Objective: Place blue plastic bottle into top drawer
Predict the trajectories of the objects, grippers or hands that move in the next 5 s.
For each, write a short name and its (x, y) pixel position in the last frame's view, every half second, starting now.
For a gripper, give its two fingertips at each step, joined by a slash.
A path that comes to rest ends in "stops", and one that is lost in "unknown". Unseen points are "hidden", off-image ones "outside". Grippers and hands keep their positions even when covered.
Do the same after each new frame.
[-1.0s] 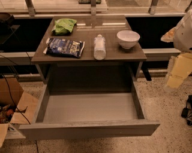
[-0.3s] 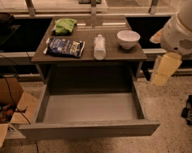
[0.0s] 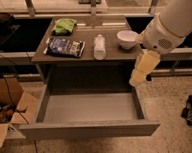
clear plastic bottle with blue label: (100, 48) (100, 48) (100, 48) (100, 48) (100, 48) (99, 47) (98, 46) (97, 45) (94, 44) (94, 40) (92, 47)
robot gripper: (133, 84)/(136, 40) (119, 78)/(126, 39) (108, 73)/(117, 38) (101, 68)/(114, 40) (94, 63)/(109, 41) (90, 60)/(105, 42) (91, 57)/(103, 43) (92, 55)/(102, 45) (95, 53)/(101, 44) (97, 50)/(102, 40) (98, 58)/(102, 46)

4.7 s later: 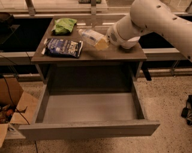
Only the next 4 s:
clear plastic bottle with blue label: (93, 38) (91, 52) (89, 66) (87, 78) (86, 88) (85, 97) (84, 101) (85, 103) (85, 104)
robot gripper: (97, 49)/(102, 39) (98, 63)/(102, 50) (99, 77)/(103, 62) (98, 89)/(102, 73) (94, 97)/(99, 84) (91, 105)/(95, 94) (89, 109)/(94, 99) (88, 111)/(95, 100) (88, 113)/(95, 102)

